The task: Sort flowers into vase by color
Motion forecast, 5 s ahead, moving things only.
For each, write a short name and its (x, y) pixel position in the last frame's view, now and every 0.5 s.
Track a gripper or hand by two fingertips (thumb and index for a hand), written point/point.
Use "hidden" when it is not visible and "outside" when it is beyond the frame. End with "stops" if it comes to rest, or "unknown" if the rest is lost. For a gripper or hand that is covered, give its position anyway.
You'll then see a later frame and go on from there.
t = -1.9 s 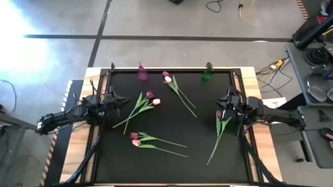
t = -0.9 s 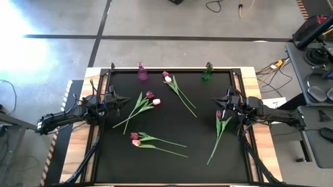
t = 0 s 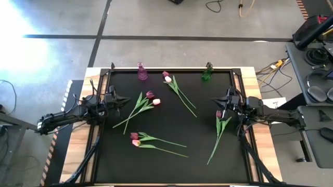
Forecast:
dark red tulip: (217, 133) (217, 133) (217, 133) (217, 133) (217, 133) (217, 133) (217, 133) (207, 123) (183, 96) (163, 85) (151, 87)
left gripper: (130, 99)/(130, 100) (130, 99)/(130, 100) (130, 99)/(130, 100) (130, 98)/(130, 99) (130, 98)/(130, 99) (130, 97)/(130, 98) (130, 96)/(130, 97) (130, 96)/(130, 97) (132, 96)/(132, 97) (136, 90)/(137, 93) (146, 84)/(149, 89)
right gripper: (210, 99)/(210, 98) (212, 103)/(212, 102) (211, 112)/(210, 104) (212, 118)/(211, 107) (213, 121)/(215, 113) (215, 124)/(219, 118) (217, 124)/(219, 122) (207, 114)/(208, 112) (179, 86)/(180, 84) (160, 78)/(160, 77) (148, 82)/(148, 80)

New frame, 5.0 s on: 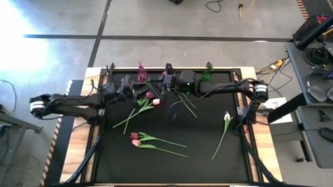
dark red tulip: (151, 87) (151, 86) (150, 84) (147, 74) (143, 60) (140, 46) (139, 43) (140, 47) (140, 53) (140, 59) (140, 57)
left gripper: (146, 84)/(149, 89) (148, 83)/(151, 89) (151, 84)/(152, 85) (146, 73)/(146, 74) (143, 59)/(143, 60) (140, 45)/(141, 46) (139, 43)/(140, 44) (140, 47)/(141, 48) (142, 54)/(142, 56) (142, 59)/(142, 60) (136, 60)/(140, 65)
right gripper: (148, 82)/(148, 80) (148, 81)/(148, 79) (148, 81)/(148, 78) (154, 81)/(152, 73) (165, 76)/(163, 70) (176, 71)/(175, 66) (179, 69)/(178, 65) (180, 69)/(179, 66) (181, 72)/(180, 68) (182, 75)/(180, 71) (184, 77)/(185, 72)
hand on the left: outside outside outside outside outside (117, 173)/(102, 180) (114, 171)/(103, 176) (116, 172)/(107, 174) outside outside outside

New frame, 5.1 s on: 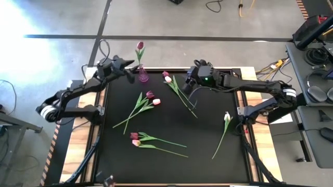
dark red tulip: (140, 57) (132, 55) (134, 54) stops
pale pink tulip: (177, 92) (177, 92) (177, 92) (181, 82) (186, 66) (209, 51) (213, 46) (214, 47) (213, 51) (213, 54) (214, 54)
green glass vase: (207, 73) (207, 73) (207, 73) (207, 73) (207, 73) (207, 73) (207, 73) (209, 74) (210, 75) (212, 76) (214, 77)
left gripper: (135, 60)/(139, 65) (130, 68)/(134, 73) (130, 70)/(134, 76) stops
right gripper: (184, 78)/(186, 72) (172, 86)/(176, 80) (170, 88)/(175, 83) (176, 78)/(178, 76) (184, 64)/(185, 63) (207, 49)/(209, 49) (212, 44)/(214, 43) (213, 46)/(215, 46) (213, 51)/(215, 50) (213, 55)/(216, 54) (213, 55)/(217, 55)
hand on the right: outside outside outside outside outside outside (236, 182)/(242, 178) (237, 182)/(243, 177) (238, 181)/(244, 177) (240, 181)/(246, 177) (242, 180)/(249, 177)

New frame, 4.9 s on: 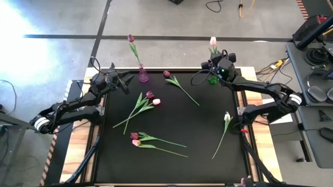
dark red tulip: (137, 107) (137, 107) (137, 107) (137, 107) (137, 107) (137, 103) (138, 84) (138, 65) (137, 48) stops
left gripper: (130, 71)/(134, 76) (130, 71)/(134, 76) (136, 79)/(137, 82) (133, 90)/(136, 94) (134, 98)/(138, 102) (137, 98)/(142, 101) (137, 80)/(140, 82) (137, 62)/(139, 63) (137, 44)/(138, 46) (137, 43)/(138, 44) (139, 45)/(140, 46)
right gripper: (213, 55)/(216, 55) (212, 56)/(220, 55) (212, 69)/(221, 66) (213, 74)/(221, 71) stops

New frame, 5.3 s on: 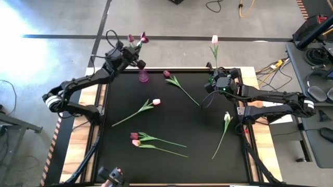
dark red tulip: (139, 50) (139, 57) (139, 60) (144, 55) stops
pink tulip: (154, 148) (154, 148) (154, 148) (154, 148) (154, 148) (154, 148) (155, 146) (155, 143) (161, 119) (182, 90) (207, 62)
left gripper: (139, 47)/(140, 48) (138, 54)/(140, 56) (136, 57)/(140, 60) (135, 68)/(140, 75) (133, 72)/(138, 79) (133, 73)/(137, 81) (133, 74)/(137, 82) (133, 74)/(137, 82) (133, 75)/(137, 82) (134, 76)/(138, 84) (136, 78)/(139, 86)
right gripper: (213, 74)/(221, 72) (213, 74)/(221, 72) (211, 75)/(219, 72) (193, 85)/(201, 81) (168, 114)/(172, 105) (151, 141)/(153, 132) (148, 145)/(149, 139) (147, 143)/(148, 140) (153, 118)/(154, 116) (176, 88)/(178, 87) (204, 59)/(206, 58)
hand on the left: (120, 171)/(108, 181) (120, 175)/(110, 183) (120, 179)/(115, 174) outside outside outside outside outside outside outside outside

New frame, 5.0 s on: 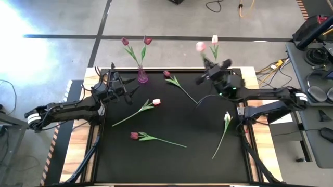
pink tulip: (207, 62) (218, 50) (218, 47) (217, 49) (220, 54) (218, 57) stops
right gripper: (204, 59)/(206, 58) (217, 48)/(220, 48) (218, 45)/(220, 44) (217, 48)/(219, 48) (219, 56)/(221, 55) (215, 57)/(221, 56) (215, 61)/(222, 59) (202, 70)/(209, 67) (183, 82)/(188, 76) (171, 83)/(177, 78) (170, 82)/(175, 77)

